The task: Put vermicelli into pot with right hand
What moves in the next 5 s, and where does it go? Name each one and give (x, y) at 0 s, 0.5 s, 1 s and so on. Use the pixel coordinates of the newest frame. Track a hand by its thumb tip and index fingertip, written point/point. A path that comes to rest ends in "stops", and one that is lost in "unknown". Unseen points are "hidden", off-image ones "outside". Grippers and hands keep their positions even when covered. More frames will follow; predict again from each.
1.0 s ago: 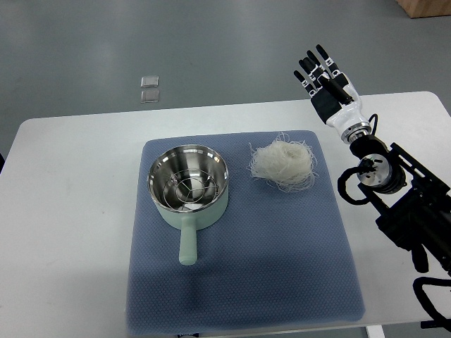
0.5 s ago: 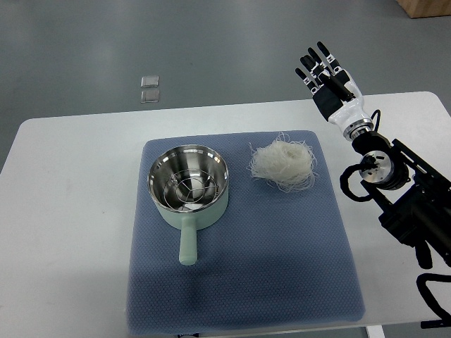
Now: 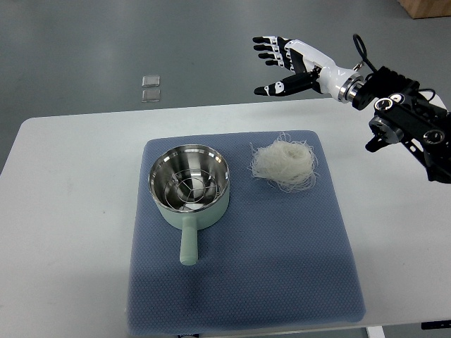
white vermicelli bundle: (283, 163) (283, 163) (283, 163) (283, 163) (284, 166) (282, 148) (276, 69) (199, 92) (185, 131) (181, 156) (183, 170)
right robot hand: (256, 92)/(254, 39) (304, 144)/(259, 117) (295, 154)/(257, 125) (292, 170)/(258, 140) (290, 178)/(264, 150) (280, 151)/(266, 126) (278, 71)/(251, 38) (199, 96)/(170, 62) (184, 134)/(159, 102) (182, 159)/(157, 130) (187, 174)/(158, 148)

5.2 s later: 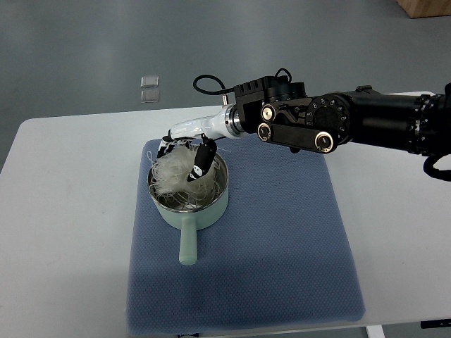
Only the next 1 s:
right robot hand: (189, 180)/(159, 156) (203, 114)/(193, 77) (215, 61)/(221, 15)

